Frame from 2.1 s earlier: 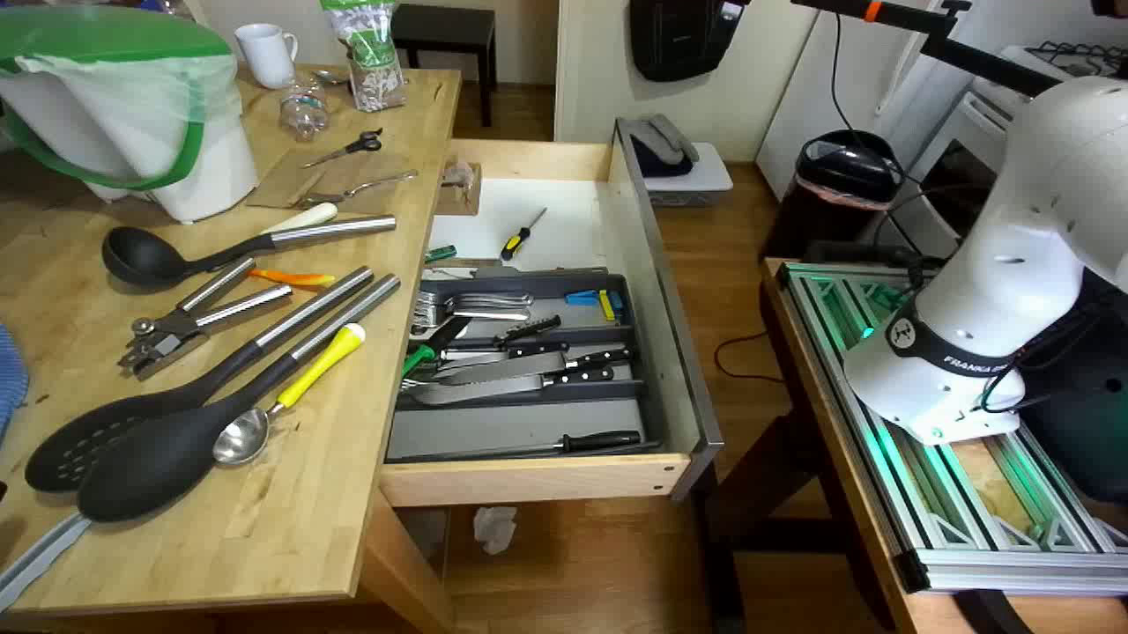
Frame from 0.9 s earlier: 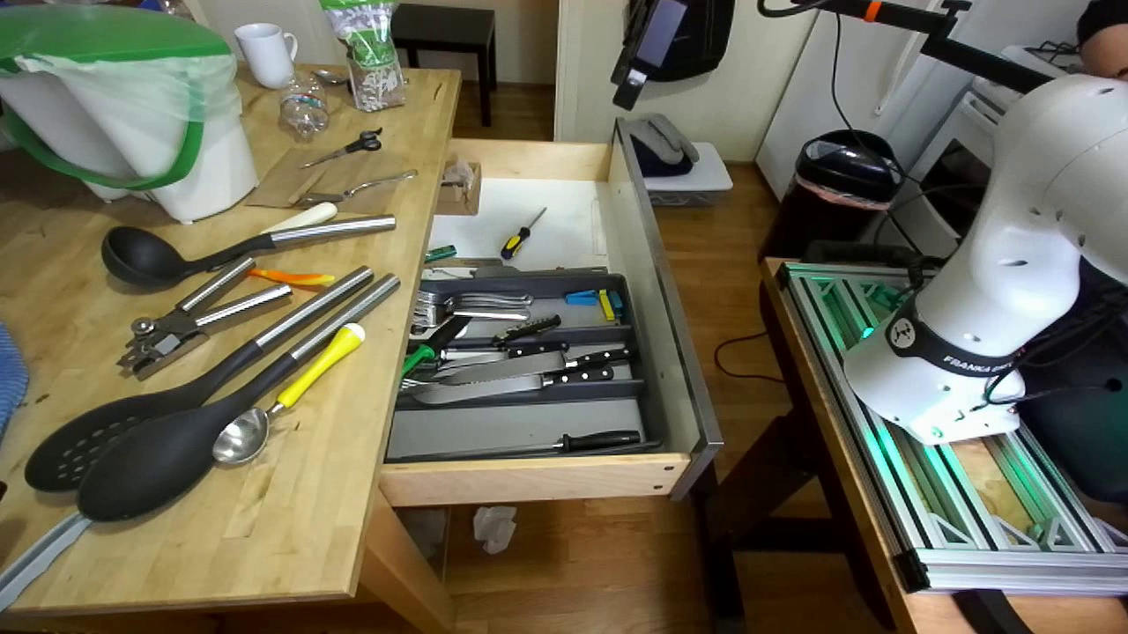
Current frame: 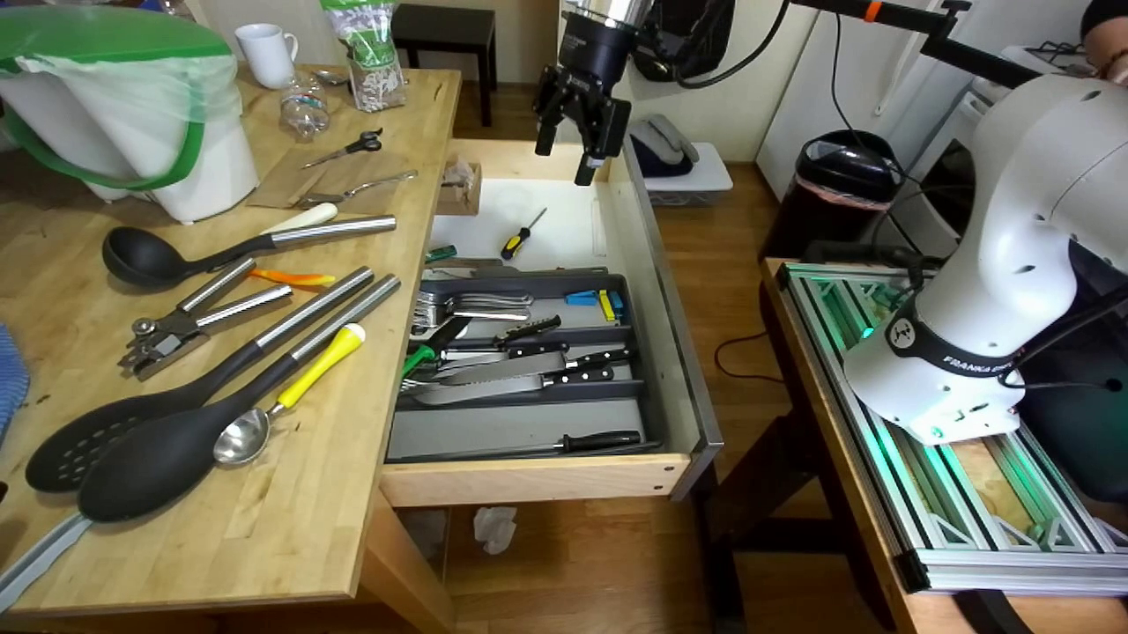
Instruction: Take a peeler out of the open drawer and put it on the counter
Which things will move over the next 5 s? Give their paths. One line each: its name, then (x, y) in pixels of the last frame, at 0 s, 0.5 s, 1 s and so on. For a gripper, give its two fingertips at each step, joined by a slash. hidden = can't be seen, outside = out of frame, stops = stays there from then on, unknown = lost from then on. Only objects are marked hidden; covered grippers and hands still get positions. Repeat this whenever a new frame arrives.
gripper: (543, 157)/(581, 185) (539, 159)/(577, 187) (502, 185)/(549, 215) (477, 219)/(524, 246) (466, 237)/(512, 262) (462, 246)/(509, 270) (463, 295)/(509, 318) (453, 301)/(496, 328) (429, 310)/(472, 337) (428, 329)/(452, 345) (431, 333)/(455, 349)

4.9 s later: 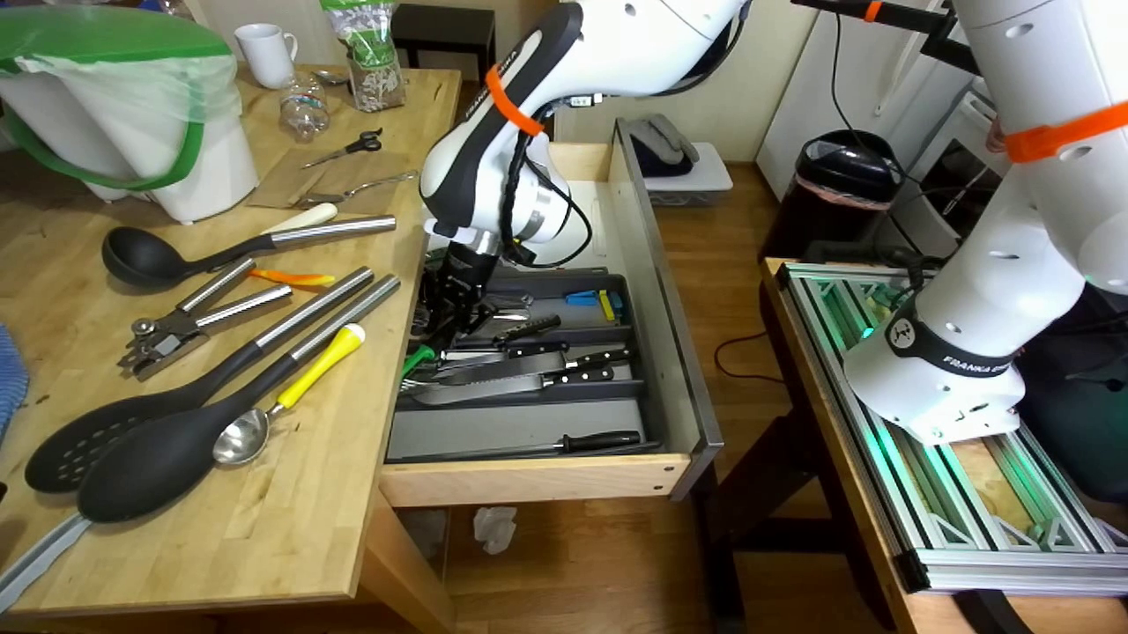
green and black peeler: (432, 345) (438, 351) (447, 358) (467, 359) (492, 307) (438, 185) (372, 128) (360, 123) (344, 135) (325, 157) (313, 177)
gripper: (431, 334)/(451, 346) (437, 339)/(453, 349) (448, 351)/(464, 360) (460, 353)/(480, 359) (490, 312)/(514, 316) (443, 183)/(466, 192) (384, 122)/(399, 132) (374, 126)/(388, 135) (362, 130)/(376, 141) (326, 160)/(341, 170) (322, 167)/(337, 178)

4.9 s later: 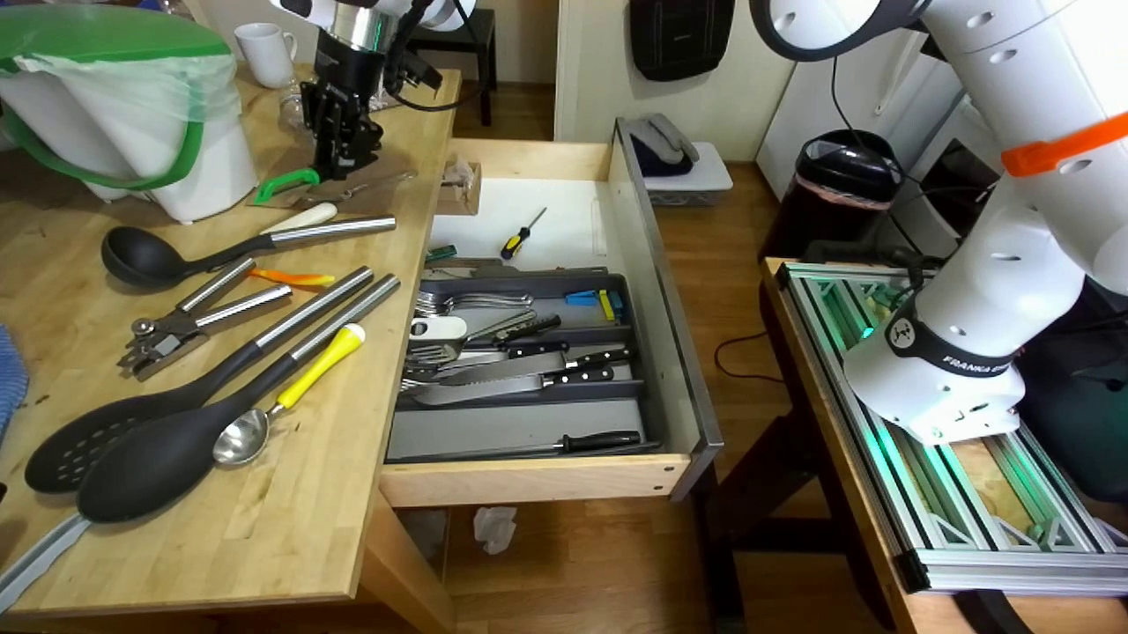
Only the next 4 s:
green and black peeler: (316, 176) (295, 183) (288, 197) (267, 206) (258, 212) stops
gripper: (324, 167)/(339, 179) (303, 170)/(318, 182) (298, 183)/(312, 196) (276, 191)/(291, 205) (271, 193)/(284, 207) (265, 201)/(277, 217) (266, 200)/(284, 224) (241, 170)/(274, 212) (261, 96)/(296, 128)

